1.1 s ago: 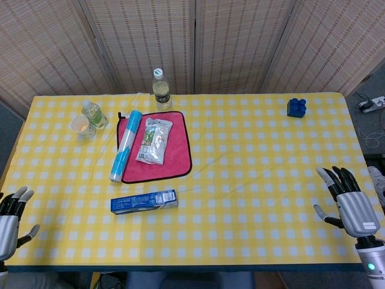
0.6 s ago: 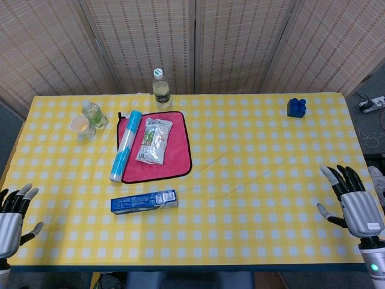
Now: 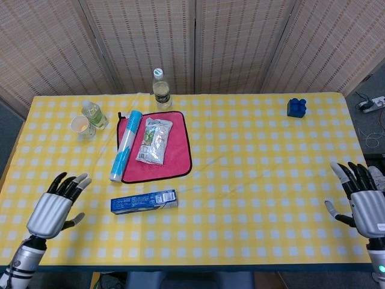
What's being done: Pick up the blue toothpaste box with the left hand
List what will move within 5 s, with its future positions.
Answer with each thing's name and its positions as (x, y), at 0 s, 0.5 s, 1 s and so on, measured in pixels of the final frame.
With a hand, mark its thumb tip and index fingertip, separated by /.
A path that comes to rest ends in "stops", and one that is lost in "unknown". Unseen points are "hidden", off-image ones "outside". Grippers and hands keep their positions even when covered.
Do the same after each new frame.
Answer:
blue toothpaste box: (144, 202) (144, 202) (144, 202) (144, 202) (144, 202) (138, 196) (128, 189) (120, 187) (112, 183) (95, 173) (104, 179)
white toothpaste tube: hidden hidden hidden hidden hidden hidden hidden hidden (127, 177) (125, 163) (123, 160)
left robot hand: (83, 214)/(91, 179) (112, 216)/(128, 184) (124, 217)/(142, 186) (126, 216)/(142, 188) (125, 215)/(139, 191) (120, 207)/(133, 187) (114, 200)/(128, 182) (111, 199)/(126, 183) (101, 196)/(114, 178) (81, 187)/(93, 165) (92, 195)/(102, 171)
right robot hand: (326, 202)/(331, 163) (328, 203)/(334, 164) (330, 204)/(336, 165) (332, 205)/(338, 167) (331, 205)/(338, 167) (330, 205)/(337, 168) (330, 205)/(336, 168) (330, 206)/(337, 168) (330, 206)/(337, 168) (327, 205)/(333, 167) (325, 205)/(330, 167)

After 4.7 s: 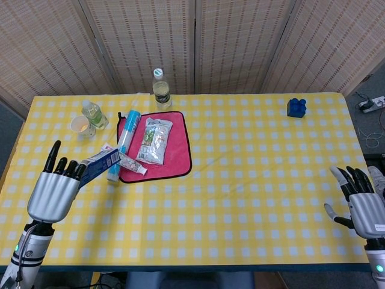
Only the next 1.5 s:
blue toothpaste box: (88, 170) (115, 185) (144, 200) (138, 199)
left robot hand: (75, 187)/(86, 164) (103, 200)/(113, 176) (134, 209)/(144, 187) (129, 207)/(148, 176)

